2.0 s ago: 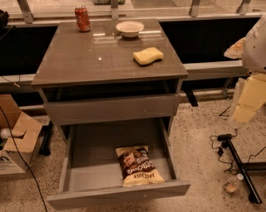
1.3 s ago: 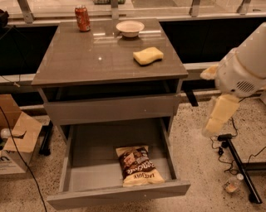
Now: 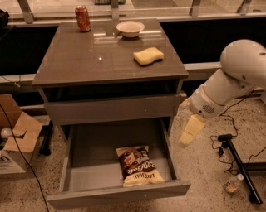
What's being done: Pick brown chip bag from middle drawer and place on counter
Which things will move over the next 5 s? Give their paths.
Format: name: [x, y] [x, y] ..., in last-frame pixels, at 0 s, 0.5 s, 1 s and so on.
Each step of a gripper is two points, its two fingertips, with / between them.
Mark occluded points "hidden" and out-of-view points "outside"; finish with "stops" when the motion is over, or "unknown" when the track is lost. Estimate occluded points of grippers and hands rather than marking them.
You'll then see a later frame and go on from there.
brown chip bag: [138, 166] [138, 166] [138, 166] [138, 166] [138, 166] [138, 166] [138, 166] [138, 165] [138, 164] [140, 161] [143, 153]
robot gripper with yellow fingers: [181, 146]/[180, 106] [170, 150]/[172, 117] [159, 155]/[165, 127] [150, 160]/[159, 137] [145, 166]/[156, 144] [141, 173]/[152, 152] [139, 176]/[149, 156] [139, 176]/[147, 160] [139, 172]/[143, 166] [138, 164]/[141, 160] [140, 154]/[142, 150]

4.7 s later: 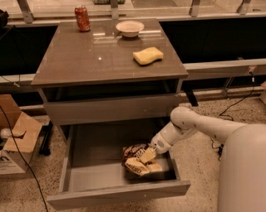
brown chip bag: [140, 160] [145, 150] [150, 138] [157, 122] [168, 100] [178, 71] [184, 60] [170, 52] [157, 44] [141, 48] [126, 52]
robot gripper with yellow fingers: [138, 161]/[140, 157] [141, 150]/[143, 146] [148, 139]/[150, 135] [159, 125]/[161, 120] [175, 104]/[177, 101] [192, 76]/[193, 72] [200, 64]/[201, 60] [187, 55]/[188, 51] [174, 46]/[175, 41] [155, 47]/[156, 43] [136, 48]/[138, 45]

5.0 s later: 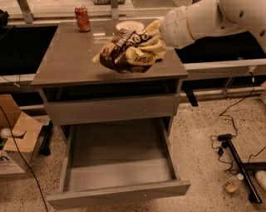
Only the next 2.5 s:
brown chip bag: [126, 52] [119, 52] [116, 52] [107, 52] [104, 52] [104, 52]
robot gripper with yellow fingers: [136, 48]/[138, 45] [129, 48]/[131, 45] [125, 47]/[126, 44] [117, 48]/[118, 45] [115, 52]/[116, 41] [115, 54]/[115, 35]

